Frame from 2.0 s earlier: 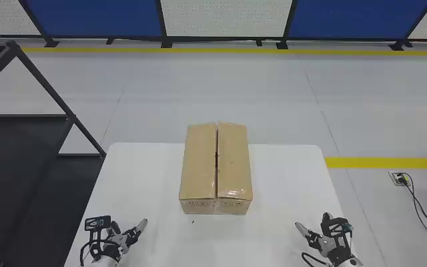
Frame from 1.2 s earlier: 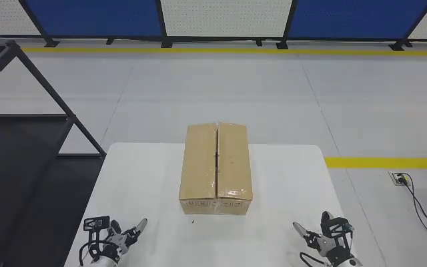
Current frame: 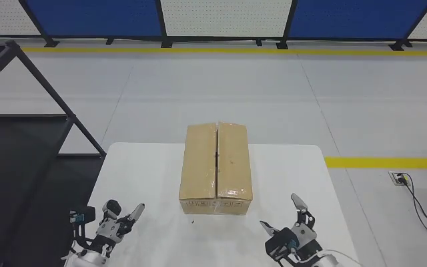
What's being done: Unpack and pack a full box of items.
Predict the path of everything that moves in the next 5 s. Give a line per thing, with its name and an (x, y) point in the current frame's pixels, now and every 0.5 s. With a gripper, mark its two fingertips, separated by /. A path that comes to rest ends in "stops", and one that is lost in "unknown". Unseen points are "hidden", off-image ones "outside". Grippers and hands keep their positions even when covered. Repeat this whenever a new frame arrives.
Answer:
cardboard box: (216, 170) (216, 170) (216, 170) (216, 170) (216, 170) (219, 171) (219, 176) (215, 185) (209, 188) (207, 202) (207, 207)
robot's left gripper: (112, 203)/(144, 206) (108, 203)/(142, 204) (108, 200)/(142, 197) (105, 203)/(138, 198) (106, 206)/(139, 201) (108, 205)/(141, 201) (109, 205)/(143, 201) (109, 204)/(143, 200) (111, 205)/(144, 201) (105, 207)/(137, 210) (107, 209)/(139, 219)
robot's right gripper: (259, 224)/(296, 193) (249, 219)/(280, 189) (234, 213)/(260, 185) (228, 201)/(249, 176) (228, 193)/(242, 176) (238, 185)/(238, 185) (243, 190)/(243, 189) (249, 193)/(250, 192) (244, 197)/(244, 196) (250, 206)/(250, 206) (256, 206)/(256, 205)

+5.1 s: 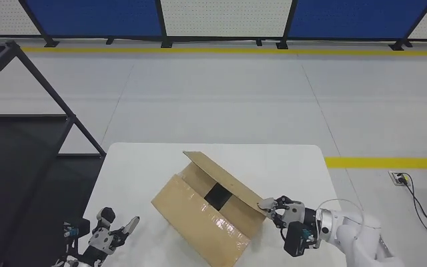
cardboard box: (207, 208) (203, 208) (203, 206) (204, 204) (212, 205) (216, 206) (220, 206) (228, 207) (233, 208) stops
robot's left gripper: (107, 209)/(139, 219) (126, 206)/(156, 227) (131, 205)/(159, 230) (142, 205)/(169, 232) (154, 211)/(180, 242) (158, 214)/(183, 246) (163, 215)/(188, 248) (172, 221)/(195, 260) (178, 226)/outside (178, 228)/outside (176, 233)/outside
robot's right gripper: (256, 206)/(256, 205) (249, 200)/(249, 200) (247, 185)/(247, 182) (261, 207)/(271, 162) (279, 221)/(297, 174) (279, 222)/(298, 175) (283, 222)/(303, 175) (302, 231)/(318, 183) (296, 230)/(311, 181) (294, 229)/(309, 180) (294, 219)/(311, 172)

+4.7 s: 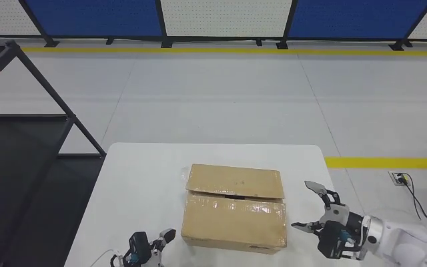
cardboard box: (235, 209) (236, 209) (236, 209) (236, 209) (236, 209) (232, 205) (226, 199) stops
robot's left gripper: (173, 228)/outside (180, 235)/outside (175, 232)/outside (172, 229)/outside (168, 226)/outside (160, 228)/outside (151, 228)/outside (134, 221)/(154, 253) (133, 216)/(159, 242) stops
robot's right gripper: (292, 228)/(307, 179) (296, 219)/(311, 173) (300, 242)/(307, 195) (298, 254)/(304, 206) (285, 255)/(293, 207) (275, 247)/(283, 199) (270, 236)/(279, 190) (274, 229)/(287, 183) (283, 224)/(296, 180) (280, 226)/(290, 183) (278, 237)/(285, 191)

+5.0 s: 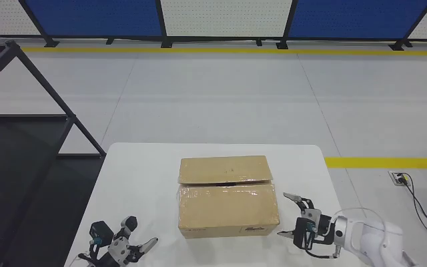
cardboard box: (228, 198) (228, 198) (223, 199) (223, 199) (223, 200) (223, 200) (223, 200) (223, 200) (223, 200) (220, 199) (209, 199)
robot's left gripper: (132, 217)/(157, 241) (131, 217)/(157, 241) (131, 217)/(156, 240) (125, 211)/(153, 228) (127, 193)/(162, 205) (140, 189)/(174, 204) (140, 185)/(175, 197) (138, 185)/(173, 196) (146, 184)/(180, 196) (139, 183)/(174, 187) (126, 184)/(163, 182)
robot's right gripper: (278, 237)/(285, 191) (281, 223)/(293, 181) (274, 226)/(285, 182) (279, 222)/(293, 178) (292, 215)/(313, 173) (295, 215)/(317, 173) (296, 216)/(318, 174) (297, 217)/(318, 174) stops

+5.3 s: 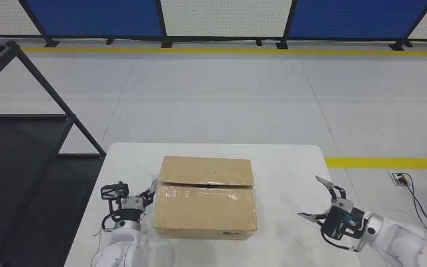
cardboard box: (206, 198) (202, 199) (200, 201) (198, 202) (198, 202) (197, 202) (195, 203) (187, 204) (192, 203) (203, 200) (211, 201)
robot's left gripper: (119, 184)/(158, 181) (111, 185)/(153, 181) (114, 187)/(155, 184) (114, 190)/(154, 186) (117, 193)/(155, 189) (120, 196)/(157, 191) (110, 199)/(147, 190) (101, 199)/(139, 189) (106, 198)/(146, 191) (127, 185)/(167, 185) (132, 184)/(172, 185)
robot's right gripper: (298, 217)/(317, 174) (289, 219)/(305, 175) (249, 218)/(263, 172) (237, 213)/(247, 171) (238, 210)/(248, 169) (237, 212)/(246, 170) (238, 212)/(247, 171) (238, 211)/(248, 170) (240, 208)/(250, 167) (244, 204)/(256, 163) (244, 204)/(255, 163)

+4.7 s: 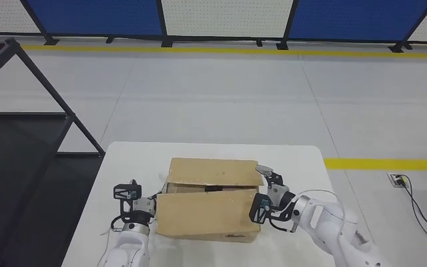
cardboard box: (209, 201) (212, 202) (217, 203) (222, 204) stops
robot's left gripper: (134, 183)/(173, 184) (131, 185)/(171, 186) (134, 187)/(175, 189) (141, 188)/(180, 196) (118, 216)/(153, 220) (110, 224)/(137, 238) (110, 211)/(138, 221) (115, 184)/(145, 194) (129, 178)/(157, 192) (147, 179)/(168, 195) (163, 182)/(174, 192)
robot's right gripper: (246, 205)/(258, 163) (248, 194)/(264, 154) (272, 186)/(296, 148) (273, 184)/(300, 145) (262, 183)/(284, 142) (263, 184)/(285, 143) (265, 187)/(286, 146) (278, 182)/(309, 145) (277, 182)/(309, 145) (277, 182)/(309, 145) (280, 184)/(312, 148)

